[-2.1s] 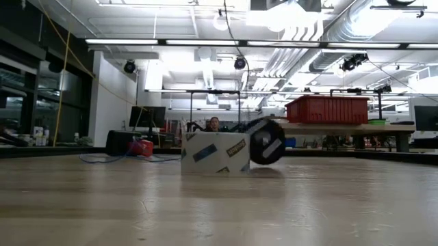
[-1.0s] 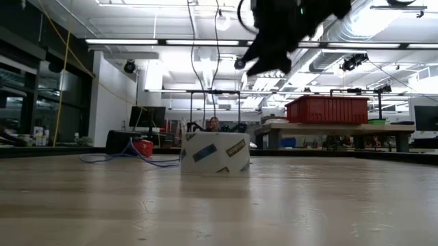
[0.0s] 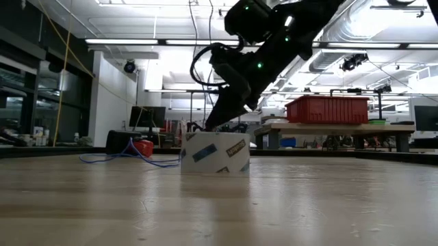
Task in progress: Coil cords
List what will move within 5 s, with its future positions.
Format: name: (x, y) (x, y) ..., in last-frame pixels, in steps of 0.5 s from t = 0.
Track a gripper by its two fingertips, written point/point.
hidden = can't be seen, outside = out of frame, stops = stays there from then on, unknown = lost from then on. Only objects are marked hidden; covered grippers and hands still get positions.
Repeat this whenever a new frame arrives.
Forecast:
black spool: hidden (215, 118) (313, 145) (268, 143) (308, 122) (313, 123) (295, 139) (293, 146) (300, 146) stops
blue cord: (168, 128) (164, 126) (147, 143) (147, 143) (147, 146) (147, 147) (147, 147) (155, 151) (207, 152) (222, 152) (222, 152)
left gripper: outside outside outside (185, 12)/(182, 12) (176, 33)/(168, 35) outside outside outside outside outside (270, 92)/(271, 82)
right gripper: (207, 129)/(205, 126) (218, 50)/(218, 48) outside outside outside outside outside outside outside outside outside

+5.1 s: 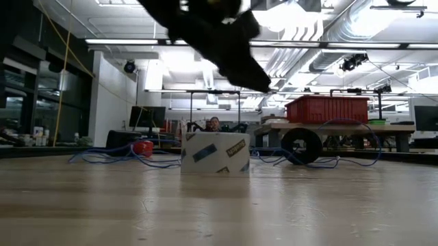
black spool: (302, 146) (302, 146) (302, 146) (302, 146) (278, 108) hidden hidden hidden hidden hidden hidden
blue cord: (222, 152) (222, 152) (222, 152) (222, 152) (188, 152) (144, 140) (139, 138) (139, 133) (136, 126) (131, 120) (131, 120)
left gripper: (270, 92)/(271, 82) (281, 113)/(281, 106) (293, 134)/(291, 129) (296, 138)/(294, 135) (273, 100)/(272, 97) outside outside outside outside outside outside

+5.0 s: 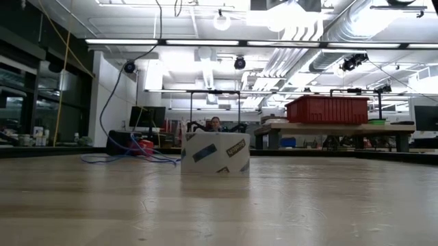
black spool: hidden hidden hidden hidden hidden hidden hidden (163, 1) (147, 13) (172, 2) hidden
blue cord: (131, 120) (133, 120) (127, 123) (142, 123) (142, 129) (141, 132) (140, 132) (142, 131) (140, 133) (144, 126) (146, 120)

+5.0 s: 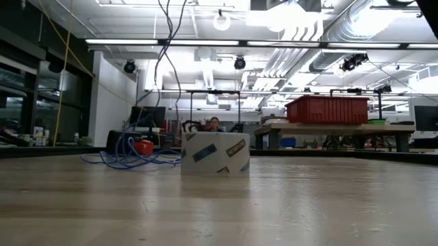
blue cord: (146, 120) (144, 120) (149, 120) (151, 126) (159, 135) (164, 138) (156, 140) (152, 139) (155, 141) (159, 140) (160, 138)

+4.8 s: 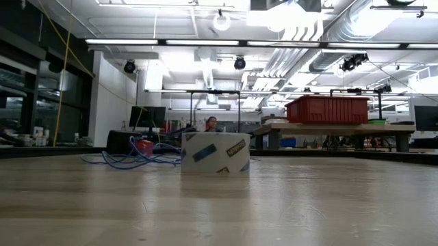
blue cord: (159, 139) (163, 137) (163, 137) (163, 137) (165, 137) (166, 137) stops

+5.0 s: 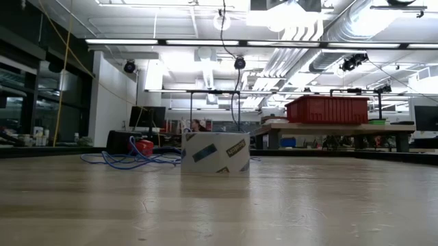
blue cord: (170, 138) (170, 138) (170, 138) (170, 138) (169, 138) (166, 137) (163, 136) stops

